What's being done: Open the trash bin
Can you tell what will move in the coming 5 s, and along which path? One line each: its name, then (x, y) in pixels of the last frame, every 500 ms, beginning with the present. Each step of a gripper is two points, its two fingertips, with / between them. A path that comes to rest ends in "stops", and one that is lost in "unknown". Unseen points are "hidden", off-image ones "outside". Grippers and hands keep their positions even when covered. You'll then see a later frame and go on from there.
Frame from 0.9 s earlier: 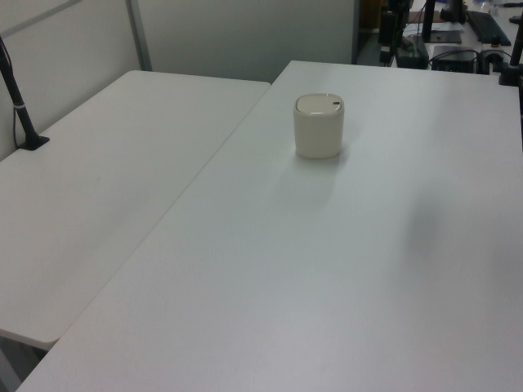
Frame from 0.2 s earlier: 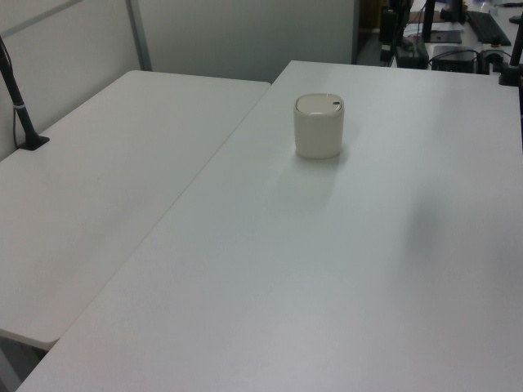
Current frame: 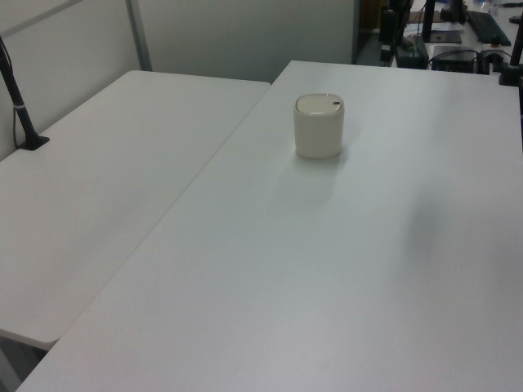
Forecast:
gripper: (396, 46)/(385, 60) (396, 46)/(386, 60) (394, 46)/(389, 61) (382, 48)/(380, 51) (351, 43)/(351, 43) (329, 71)/(329, 72) (329, 88)/(329, 88) (335, 99)/(335, 99) (333, 99)/(332, 99) (343, 72)/(343, 73) (377, 47)/(370, 50)

